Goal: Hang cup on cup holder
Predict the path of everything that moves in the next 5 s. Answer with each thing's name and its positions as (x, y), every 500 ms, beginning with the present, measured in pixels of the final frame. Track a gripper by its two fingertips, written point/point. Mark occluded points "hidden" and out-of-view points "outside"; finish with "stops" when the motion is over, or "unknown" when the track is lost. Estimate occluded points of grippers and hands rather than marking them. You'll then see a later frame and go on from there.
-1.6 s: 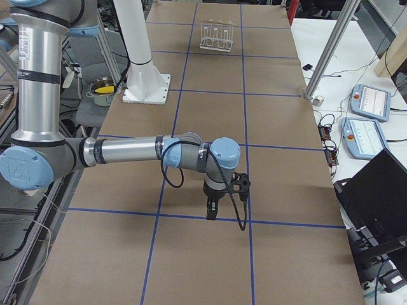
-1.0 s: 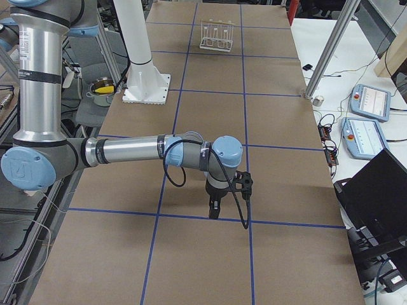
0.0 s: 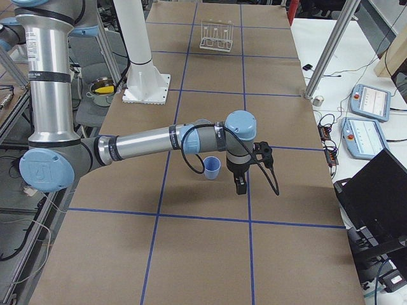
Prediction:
light blue cup: (212, 168) (212, 168) (212, 168) (212, 168) (212, 166) (215, 157) (217, 148) (218, 143) hidden (240, 80) (229, 63)
robot's left gripper: outside outside outside outside outside outside outside outside outside (246, 2)/(245, 2) (244, 7)/(245, 1)
robot's right gripper: (234, 170)/(239, 190) (227, 158)/(235, 176) (221, 157)/(229, 174) (216, 160)/(223, 177) (214, 164)/(221, 180) (215, 171)/(218, 177) (219, 159)/(220, 159) (233, 130)/(233, 131) (243, 107)/(243, 108) (241, 90)/(241, 91) (231, 73)/(231, 74)

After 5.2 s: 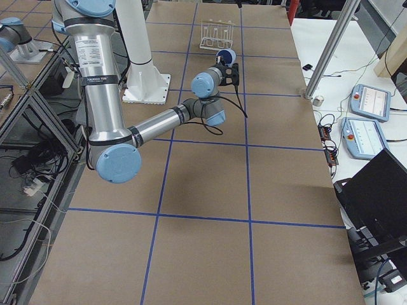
light blue cup: (226, 57) (218, 47) (210, 38) (202, 28) (200, 27) (199, 25) stops
robot's left gripper: (242, 8)/outside (233, 13)/outside (220, 15)/outside (211, 21)/(216, 5) (205, 26)/(210, 9) (200, 29)/(206, 13) (198, 29)/(204, 13) (195, 31)/(201, 15) stops
robot's right gripper: (227, 68)/(227, 69) (215, 55)/(215, 56) (206, 46)/(207, 47) (202, 39)/(203, 40) (201, 38)/(201, 39) (199, 35)/(200, 36) stops

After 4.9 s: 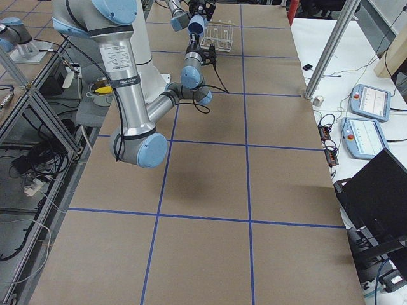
light blue cup: (197, 24) (199, 23) (201, 23) (208, 21) (228, 19) (233, 16) (237, 13) (239, 11) (235, 15) (231, 19) (228, 22)
robot's left gripper: (195, 30)/(201, 14) (195, 29)/(200, 17) (194, 26)/(199, 14) (204, 24)/(209, 12) (225, 19)/(228, 10) (238, 15)/(240, 10) (243, 8)/(244, 8) (239, 3)/(239, 7) (234, 4)/(234, 9) (231, 11)/(231, 17) (230, 16)/(230, 21)
robot's right gripper: (198, 36)/(198, 37) (196, 34)/(197, 39) (196, 31)/(198, 48) (216, 48)/(218, 67) (252, 88)/(253, 108) (267, 131)/(271, 150) (260, 169)/(268, 186) (241, 187)/(248, 205) (225, 195)/(231, 215) (219, 197)/(224, 218) (219, 196)/(224, 217)

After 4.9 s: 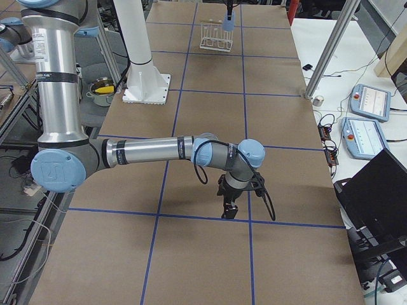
light blue cup: (228, 22) (228, 23) (228, 25) (229, 28) (228, 31) (227, 33) (226, 36) stops
robot's left gripper: (230, 15)/(230, 21) (230, 18)/(229, 23) (230, 19)/(229, 24) (231, 21)/(230, 27) (232, 24)/(231, 29) (230, 23)/(229, 31) (232, 16)/(230, 23) outside/(238, 5) outside outside outside
robot's right gripper: (219, 196)/(223, 217) (219, 195)/(224, 216) (220, 195)/(224, 216) (220, 195)/(224, 216) (220, 195)/(224, 215) (220, 194)/(224, 215) (222, 193)/(227, 214) (227, 190)/(233, 211) (227, 206)/(230, 229) (225, 209)/(228, 232) (225, 207)/(227, 231)

